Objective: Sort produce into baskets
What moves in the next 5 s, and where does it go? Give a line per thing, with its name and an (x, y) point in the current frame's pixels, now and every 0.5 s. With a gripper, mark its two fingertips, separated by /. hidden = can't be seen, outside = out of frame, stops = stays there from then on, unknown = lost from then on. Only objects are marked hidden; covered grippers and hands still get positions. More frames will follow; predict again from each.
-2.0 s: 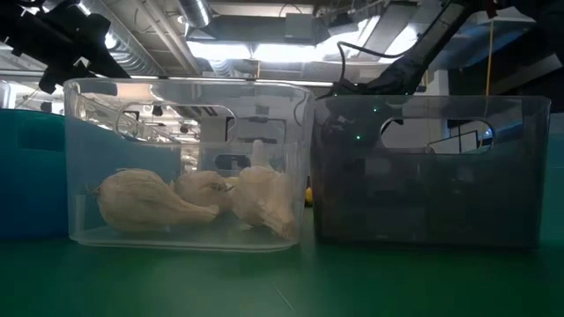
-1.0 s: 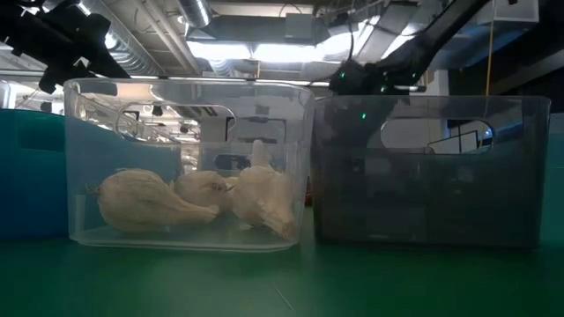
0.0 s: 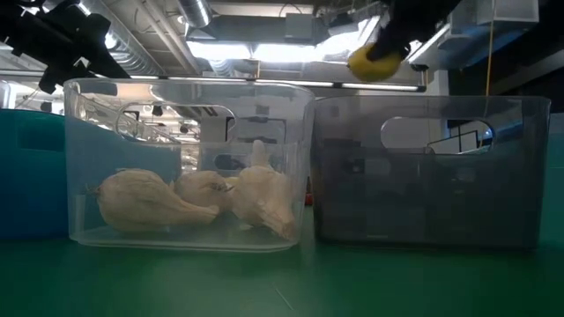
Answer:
yellow lemon: (374, 63) (372, 104) (371, 144) (369, 185) (403, 187) (385, 192) stops
robot's right gripper: (362, 60)/(357, 71) (341, 121)/(336, 125) (345, 141)/(338, 146) (347, 140)/(337, 147) (310, 88)/(303, 98) (247, 74)/(256, 80) (220, 137)/(232, 135) (225, 181)/(236, 176) (226, 197)/(236, 191) (227, 197)/(234, 192) (232, 169)/(238, 166)

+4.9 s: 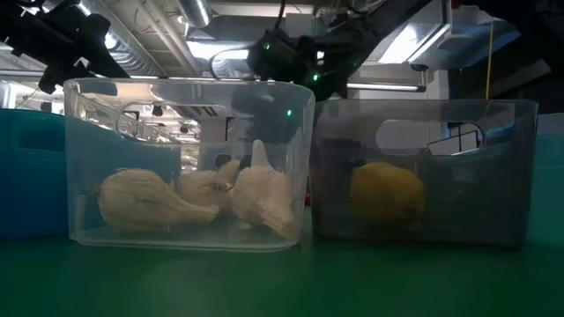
yellow lemon: (234, 175) (274, 103) (319, 66) (353, 108) (349, 145) (345, 163) (342, 185) (342, 191) stops
robot's right gripper: (230, 181)/(236, 177) (259, 102)/(262, 104) (317, 62)/(312, 71) (344, 120)/(339, 124) (332, 150)/(331, 154) (334, 162)/(335, 166) (327, 183)/(327, 187) (322, 170)/(321, 176) (318, 103)/(311, 111) (259, 92)/(265, 94) (231, 142)/(245, 140)

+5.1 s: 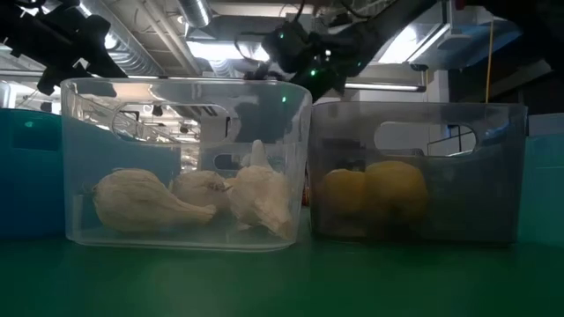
yellow lemon: (236, 190) (236, 190) hidden hidden hidden (283, 91) (336, 32) (385, 40) (387, 133) (388, 149) (386, 170)
robot's right gripper: (231, 146)/(245, 145) (221, 175)/(236, 173) (232, 190)/(246, 187) (237, 192)/(248, 190) (235, 172)/(245, 172) (251, 102)/(258, 109) (317, 17)/(314, 33) (350, 51)/(346, 64) (359, 147)/(359, 152) (354, 149)/(355, 155) (357, 147)/(357, 157)

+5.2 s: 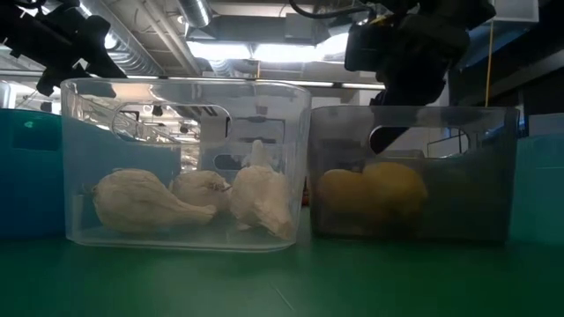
robot's right gripper: (362, 146)/(359, 157) (313, 60)/(308, 78) (241, 31)/(242, 45) (194, 84)/(206, 92) (175, 139)/(186, 136) (169, 175)/(181, 169) (173, 192)/(183, 187) (176, 191)/(183, 187) (186, 134)/(192, 134) (218, 26)/(218, 34) outside

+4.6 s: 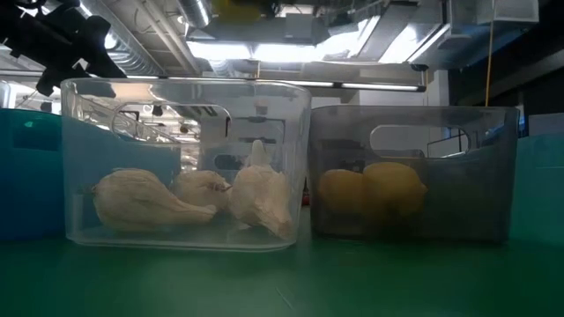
yellow lemon: (393, 190) (393, 190) (393, 190) (393, 190) (394, 190) (393, 191) (388, 192) (381, 193) stops
yellow lemon: (238, 5) hidden (418, 7) (391, 101) (400, 139) (412, 140) (416, 166) (418, 193) stops
robot's right gripper: outside/(224, 11) outside outside/(386, 7) (370, 114)/(353, 125) (396, 157)/(379, 165) (404, 144)/(383, 159) (406, 138)/(378, 160) (354, 75)/(333, 88) (274, 69)/(275, 70) (251, 147)/(262, 143) (253, 178)/(266, 174)

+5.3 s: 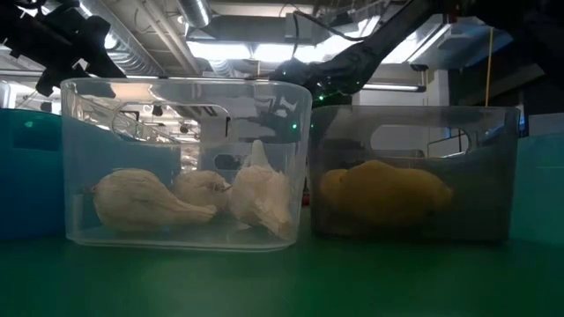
orange carrot: (291, 197) hidden hidden hidden hidden (287, 122) (360, 2) (423, 7) (522, 86) (522, 106) (524, 140)
robot's right gripper: (255, 180)/(269, 177) (279, 200)/(289, 195) (282, 198)/(286, 196) (281, 198)/(285, 196) (260, 163)/(263, 160) (306, 118)/(304, 118) (395, 2)/(388, 8) (429, 10)/(437, 15) (534, 87)/(553, 91) (512, 77)/(534, 89) (536, 149)/(562, 161)

